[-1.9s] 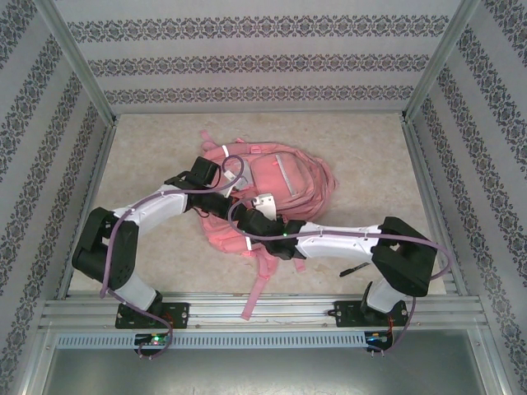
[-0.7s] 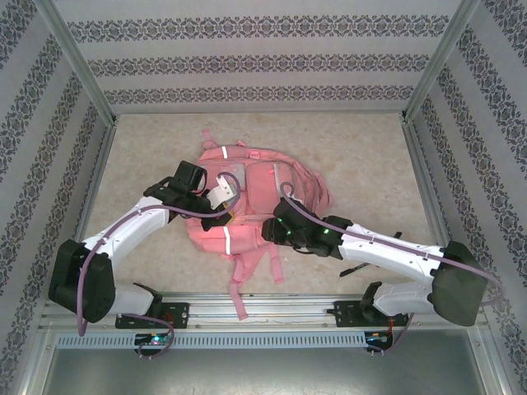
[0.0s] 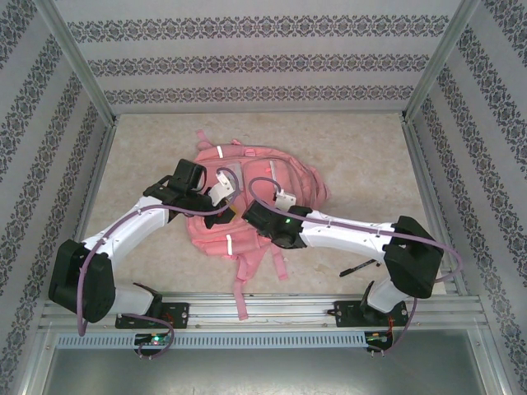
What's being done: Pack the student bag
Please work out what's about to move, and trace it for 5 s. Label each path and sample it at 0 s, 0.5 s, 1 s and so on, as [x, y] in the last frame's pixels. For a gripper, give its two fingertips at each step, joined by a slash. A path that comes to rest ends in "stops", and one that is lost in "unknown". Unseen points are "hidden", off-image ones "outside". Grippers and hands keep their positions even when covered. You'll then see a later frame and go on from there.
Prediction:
pink backpack: [254, 199] [254, 199] [254, 199] [255, 199] [255, 199] [255, 199] [255, 199] [255, 194] [254, 189] [251, 186] [243, 187]
robot's left gripper: [237, 215]/[237, 215] [235, 219]/[237, 236] [233, 225]/[234, 232] [235, 224]/[235, 224] [236, 224]/[236, 224] [236, 224]/[236, 224] [236, 224]/[236, 224] [232, 227]/[232, 227] [227, 226]/[227, 226] [213, 177]/[218, 184] [195, 202]/[205, 198]
robot's right gripper: [269, 222]/[275, 224] [268, 226]/[277, 228] [269, 228]/[278, 230] [266, 224]/[279, 227] [269, 223]/[278, 224] [275, 224]/[282, 225] [273, 228]/[279, 228] [275, 229]/[275, 229] [297, 231]/[297, 231] [262, 229]/[262, 229] [245, 237]/[245, 237]

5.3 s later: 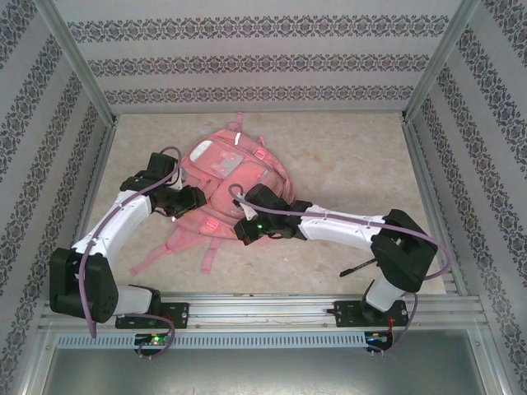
pink backpack: [236, 188] [227, 193] [224, 193] [226, 195] [232, 197] [232, 197] [232, 197] [228, 195] [219, 200] [221, 199] [223, 197]
robot's left gripper: [193, 209]/[204, 204] [198, 219]/[206, 211] [196, 213]/[196, 213] [191, 190]/[191, 189] [171, 200]/[180, 195] [184, 221]/[191, 215] [179, 211]/[179, 211] [170, 194]/[175, 189] [171, 221]/[180, 214] [181, 230]/[181, 230] [178, 221]/[178, 221]
robot's right gripper: [237, 233]/[237, 233] [221, 237]/[221, 237] [240, 240]/[240, 240] [247, 223]/[247, 223] [214, 233]/[214, 233] [212, 237]/[212, 237] [230, 243]/[230, 243] [253, 231]/[253, 231] [215, 241]/[215, 241] [212, 245]/[212, 245] [249, 231]/[249, 231]

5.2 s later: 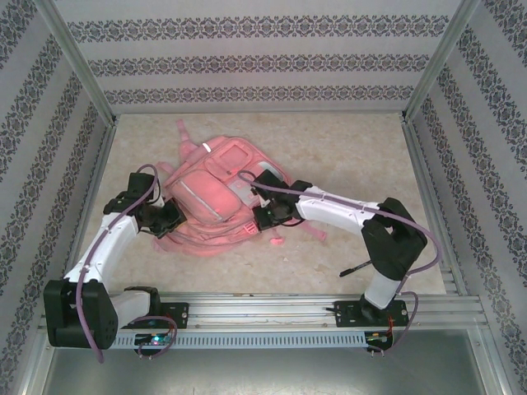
pink backpack: [224, 197] [227, 196] [228, 196] [228, 196] [228, 196] [228, 196] [237, 193] [238, 195] [236, 200] stops
robot's left gripper: [183, 221]/[183, 221] [208, 212]/[216, 213] [222, 209]/[234, 218] [235, 215]/[237, 216] [248, 197]/[258, 200] [235, 220]/[245, 225] [247, 211]/[247, 211] [255, 195]/[255, 195] [258, 200]/[258, 200] stops
robot's right gripper: [264, 221]/[264, 221] [284, 211]/[297, 209] [306, 209]/[336, 205] [302, 215]/[325, 219] [317, 206]/[337, 221] [342, 228]/[365, 247] [330, 229]/[351, 243] [284, 222]/[305, 214] [263, 221]/[266, 203] [260, 217]/[262, 204] [260, 219]/[261, 217]

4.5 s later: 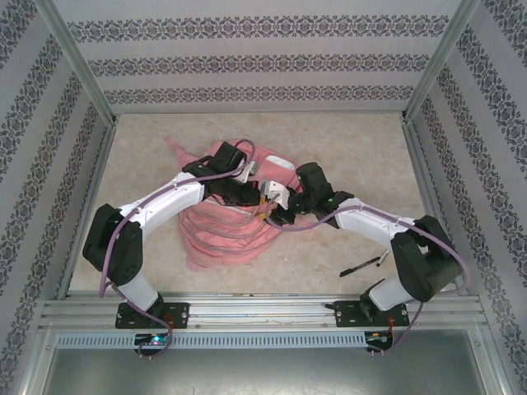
pink backpack: [236, 202] [237, 202] [242, 205] [252, 198] [254, 197] [254, 197] [254, 197] [254, 195] [254, 193] [257, 193] [260, 193]
robot's left gripper: [260, 202]/[260, 202] [260, 200]/[260, 200] [266, 199]/[266, 199] [279, 188]/[279, 188] [280, 186]/[280, 186] [279, 186]/[279, 186] [251, 168]/[258, 169] [241, 217]/[249, 220] [246, 209]/[255, 212] [252, 206]/[256, 208] [255, 210]/[255, 210]
robot's right gripper: [260, 217]/[262, 204] [260, 219]/[261, 217] [256, 232]/[256, 232] [249, 248]/[260, 235] [281, 211]/[292, 216] [266, 206]/[272, 209] [268, 205]/[268, 205] [266, 194]/[266, 194] [262, 191]/[262, 191] [262, 191]/[262, 191] [272, 191]/[272, 191]

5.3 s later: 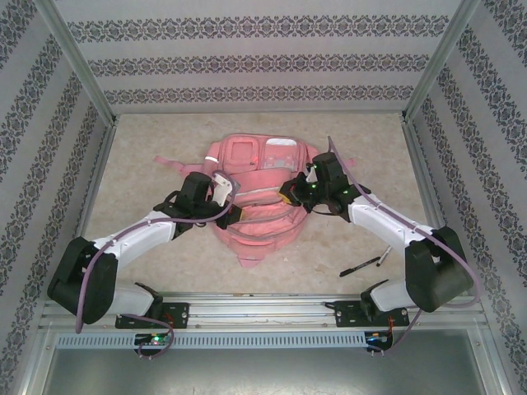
pink backpack: [262, 193] [269, 192] [276, 189] [278, 188] [279, 188] [280, 189] [286, 197] [284, 202] [278, 202] [273, 202] [273, 202]
robot's left gripper: [242, 212]/[242, 212] [220, 208]/[220, 208] [254, 213]/[263, 217] [255, 206]/[265, 209] [266, 203]/[266, 203] [241, 200]/[241, 200] [254, 208]/[254, 208] [271, 219]/[271, 219] [220, 201]/[220, 201] [224, 187]/[235, 194] [264, 207]/[273, 225]
robot's right gripper: [279, 193]/[279, 193] [296, 191]/[297, 192] [291, 192]/[291, 192] [286, 192]/[286, 192] [283, 195]/[283, 195] [295, 196]/[295, 196] [306, 194]/[317, 208] [289, 211]/[292, 217] [288, 210]/[288, 210] [286, 198]/[311, 213] [364, 216]/[389, 237]

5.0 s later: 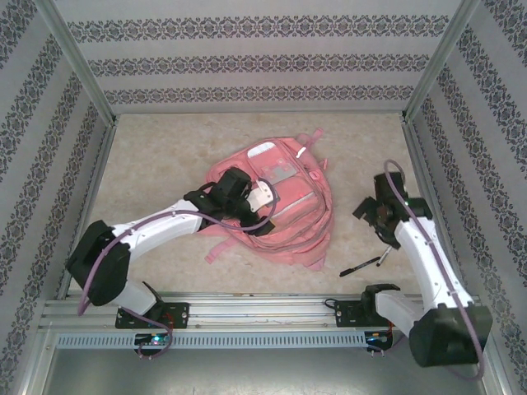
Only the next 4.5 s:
pink backpack: [273, 202] [271, 198] [272, 198] [275, 202] [276, 203] [275, 202] [274, 201] [273, 200] [275, 197] [272, 191]
black pen: [360, 267] [360, 267] [359, 266] [358, 264] [355, 255] [323, 229] [284, 200] [276, 195] hidden hidden
robot's left gripper: [264, 207]/[273, 224] [277, 212]/[285, 235] [274, 211]/[274, 211] [273, 207]/[273, 207] [270, 202]/[270, 203] [270, 200]/[270, 200] stops
robot's right gripper: [363, 215]/[389, 235] [358, 238]/[380, 261] [355, 244]/[373, 268] [351, 258]/[361, 273] [352, 258]/[352, 258] [318, 222]/[318, 222] [280, 193]/[286, 207] [313, 196]/[320, 208] [371, 218]/[387, 243] [376, 241]/[392, 265]

